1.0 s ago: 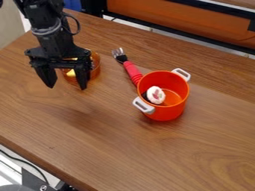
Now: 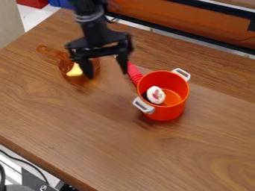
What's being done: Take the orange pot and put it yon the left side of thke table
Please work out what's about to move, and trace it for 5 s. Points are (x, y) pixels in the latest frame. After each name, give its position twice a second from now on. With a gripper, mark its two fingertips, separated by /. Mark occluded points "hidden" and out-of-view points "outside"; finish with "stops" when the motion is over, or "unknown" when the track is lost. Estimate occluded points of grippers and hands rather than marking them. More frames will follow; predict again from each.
orange pot with gray handles: (163, 95) (163, 95) (163, 96) (163, 96) (163, 95) (151, 89) (120, 112) (107, 126) stops
toy sushi roll: (153, 96) (155, 97) (162, 101) (162, 102) (165, 100) (152, 95) (119, 120) (105, 135) (106, 136) stops
black robot gripper: (90, 78)/(125, 74) (114, 90)/(148, 86) (123, 96)/(155, 93) (128, 103)/(153, 99) (136, 107)/(145, 102) (123, 103)/(133, 99) (93, 123)/(102, 123) (79, 135)/(88, 137) (77, 136)/(90, 138) (70, 122)/(94, 123) (67, 98)/(100, 95)

